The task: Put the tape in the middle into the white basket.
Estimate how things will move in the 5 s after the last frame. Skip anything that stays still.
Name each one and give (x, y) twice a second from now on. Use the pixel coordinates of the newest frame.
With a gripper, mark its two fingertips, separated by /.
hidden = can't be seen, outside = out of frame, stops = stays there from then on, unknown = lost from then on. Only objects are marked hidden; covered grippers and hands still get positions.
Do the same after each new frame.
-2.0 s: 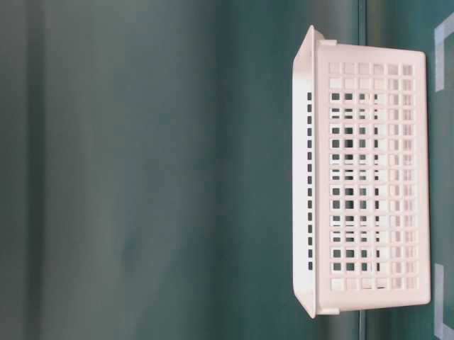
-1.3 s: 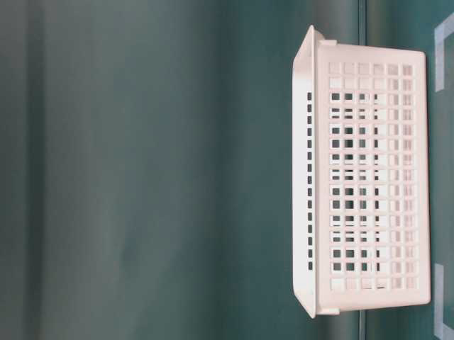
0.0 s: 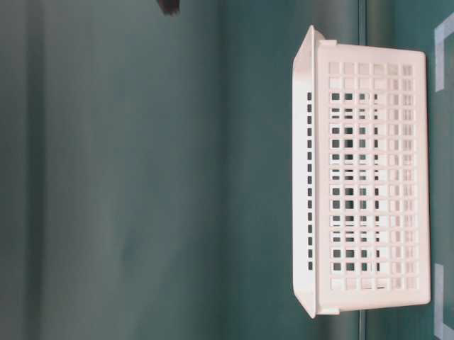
black robot gripper: (172, 13)/(177, 0) (204, 54)/(212, 30) (256, 67)/(273, 42) (303, 88)/(328, 67) (349, 110)/(383, 92) (394, 130)/(433, 116) (428, 139)/(453, 133) (446, 145)/(453, 140) outside outside outside

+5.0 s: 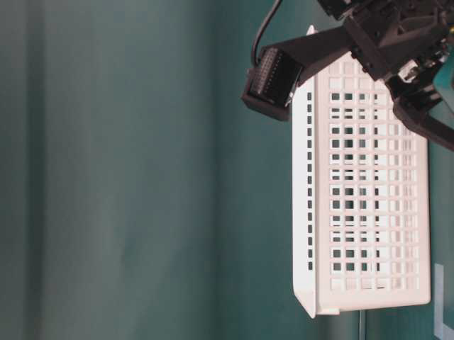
teal tape roll: hidden hidden hidden hidden hidden hidden hidden (385, 157) (303, 145) (294, 144) (284, 140)
black robot gripper: outside outside outside outside outside outside outside (375, 171)/(392, 173) (298, 159)/(303, 161) (290, 158)/(294, 160) (282, 155)/(284, 158)

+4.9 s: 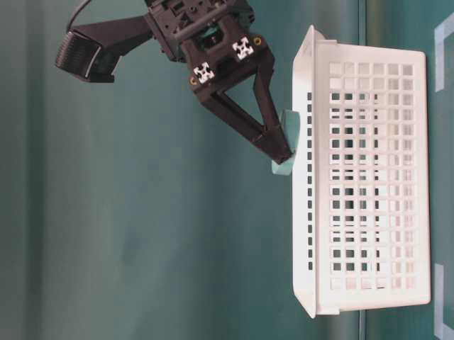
teal tape roll: (286, 142) (276, 129) (281, 122) (290, 119) (324, 116) (351, 114) (370, 113) (388, 112) (399, 112) stops
black robot gripper: (284, 157)/(286, 160) (275, 144)/(276, 147) (280, 137)/(281, 139) (283, 133)/(285, 136) (282, 133)/(285, 136) (281, 134)/(285, 138) (279, 139)/(283, 142) (276, 144)/(281, 147) (279, 146)/(288, 146) (286, 141)/(303, 134) (281, 123)/(297, 109)

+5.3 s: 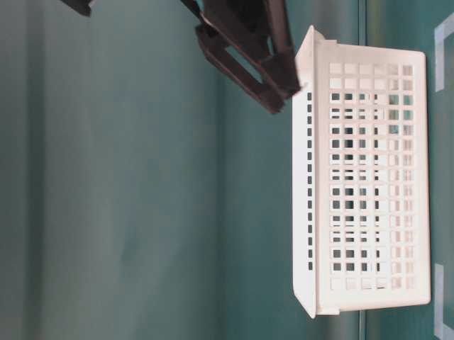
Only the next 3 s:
black robot gripper: (278, 111)/(294, 94) (250, 70)/(261, 43) (224, 7)/(233, 0) outside outside outside outside

